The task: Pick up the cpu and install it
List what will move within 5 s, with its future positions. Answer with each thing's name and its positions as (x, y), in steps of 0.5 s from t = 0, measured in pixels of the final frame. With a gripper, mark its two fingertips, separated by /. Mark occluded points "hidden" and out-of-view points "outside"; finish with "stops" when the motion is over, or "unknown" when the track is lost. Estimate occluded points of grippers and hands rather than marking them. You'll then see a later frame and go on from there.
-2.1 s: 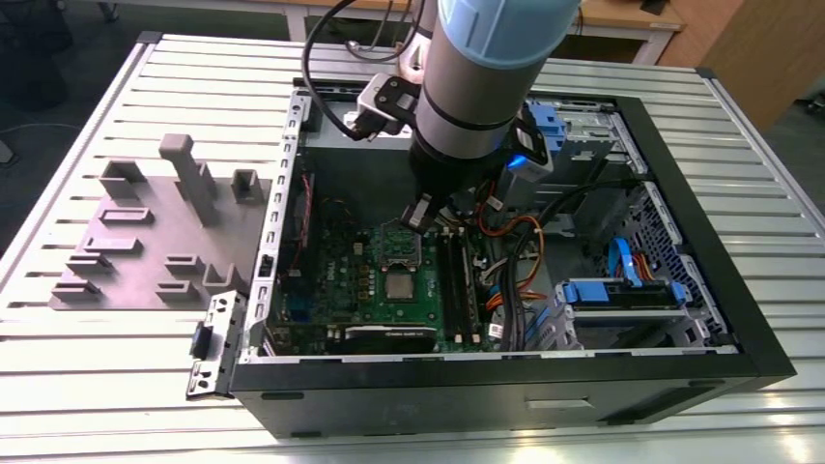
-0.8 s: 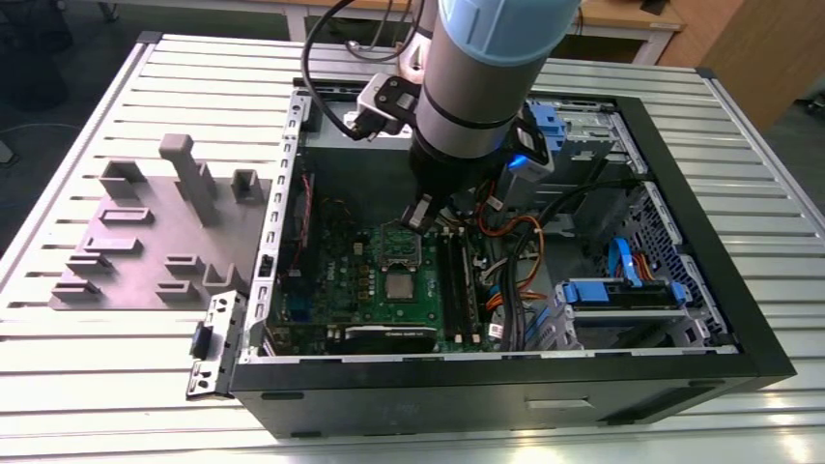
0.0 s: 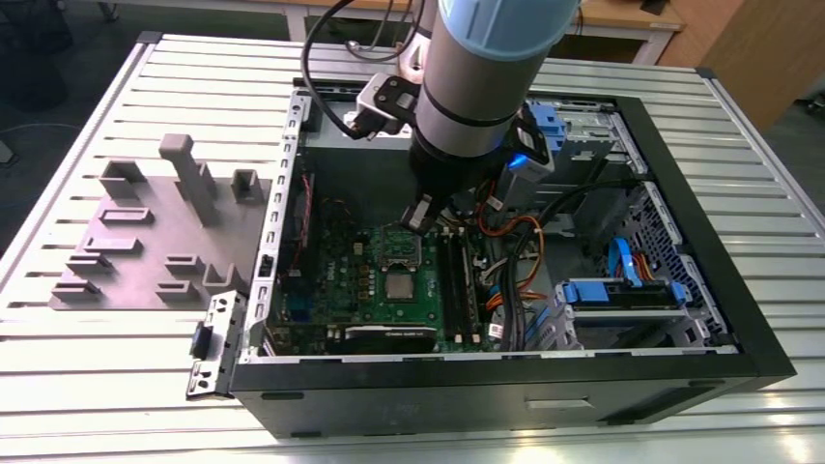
metal CPU socket load plate: (398, 247) (398, 248) (398, 249) (398, 250) (398, 251) (398, 253) (398, 256) (398, 259) (398, 260) stops
gripper: (430, 222)/(430, 223) (430, 223)/(430, 224) (430, 225)/(430, 225) (430, 226)/(430, 226) (430, 227)/(430, 227) (430, 229)/(430, 229) (431, 231)/(430, 232) (431, 234)/(430, 234) stops

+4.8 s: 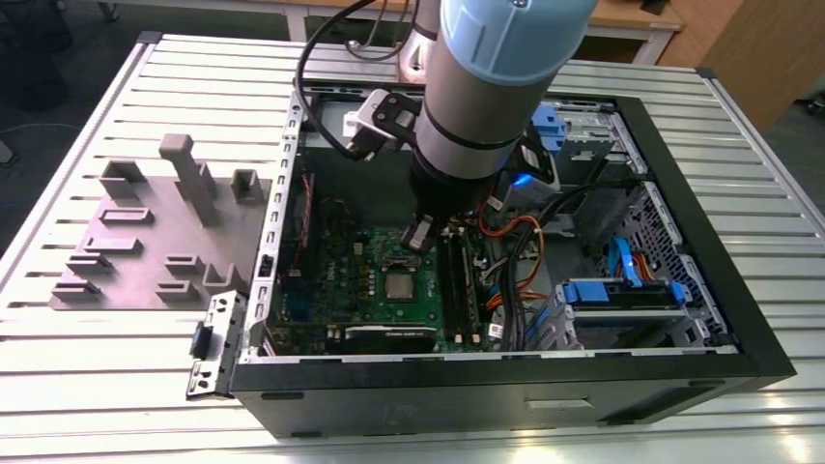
metal CPU socket load plate: (398, 263) (399, 269) (399, 275) (399, 280) stops
gripper: (431, 238)/(431, 239) (431, 240)/(431, 240) (431, 241)/(431, 242) (431, 242)/(431, 243) (431, 243)/(431, 243) (431, 243)/(431, 243) (429, 244)/(429, 244) (429, 252)/(428, 253) (426, 253)/(426, 253) (423, 254)/(423, 254) (418, 255)/(418, 255)

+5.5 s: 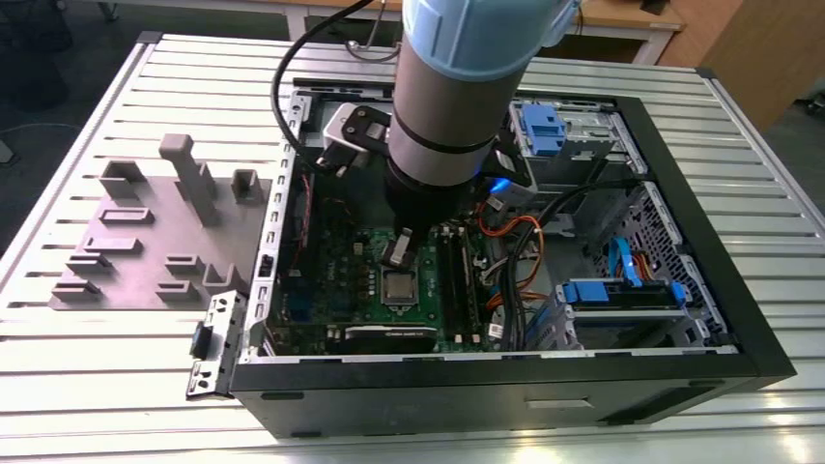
gripper: (412, 255)/(411, 256) (408, 256)/(408, 256) (408, 256)/(408, 256) (410, 256)/(410, 256) (416, 256)/(416, 256) (416, 251)/(416, 251) (418, 245)/(418, 246) (427, 241)/(427, 241) (432, 234)/(432, 234) (434, 227)/(434, 228) (437, 223)/(437, 224)

